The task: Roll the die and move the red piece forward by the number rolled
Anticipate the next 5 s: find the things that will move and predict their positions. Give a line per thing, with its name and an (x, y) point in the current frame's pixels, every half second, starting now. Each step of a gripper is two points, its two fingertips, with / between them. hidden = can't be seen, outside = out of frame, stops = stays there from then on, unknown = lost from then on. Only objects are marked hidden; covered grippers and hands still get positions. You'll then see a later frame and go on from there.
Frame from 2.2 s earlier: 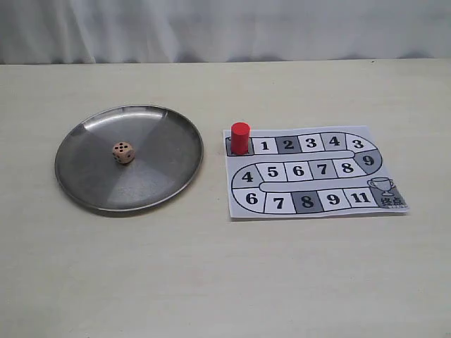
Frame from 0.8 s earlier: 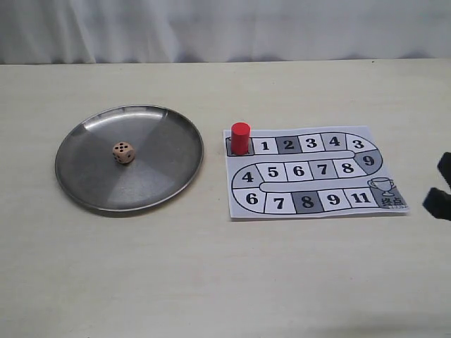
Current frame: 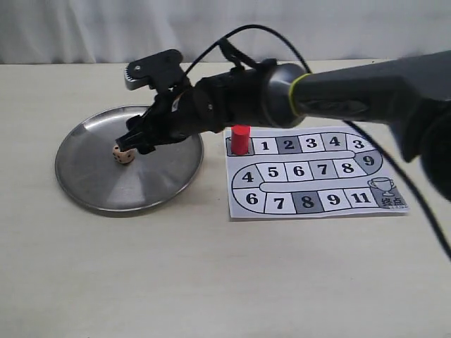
wooden die: (123, 153) hidden hidden hidden hidden (261, 212) (260, 217) stops
robot's right gripper: (130, 139)/(166, 122) (112, 160)/(139, 140) (123, 140)/(139, 128) (237, 128)/(254, 120) (259, 155)/(276, 146) (247, 157)/(285, 137) (247, 140)/(288, 120) (290, 148)/(293, 146) (286, 225)/(288, 223) (284, 228)/(286, 226) (284, 231)/(286, 229)

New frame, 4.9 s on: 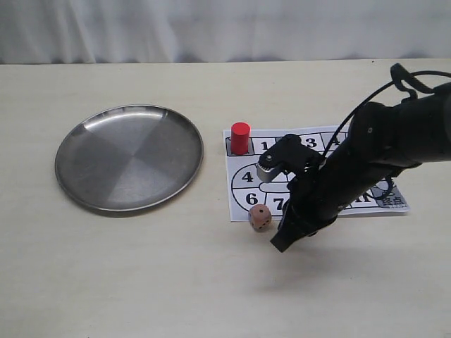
red cylindrical game piece: (240, 139) (240, 139) (240, 139) (240, 139) (240, 139) (252, 75) (265, 127) (267, 134) stops
robot's right gripper: (284, 231)/(287, 229) (283, 182)/(285, 180) (240, 135)/(275, 124) (223, 131)/(256, 119) (229, 137)/(246, 129) (241, 70)/(261, 63) (257, 136)/(274, 130) (256, 135)/(274, 130) (271, 33)/(299, 25) (389, 24)/(393, 23) outside

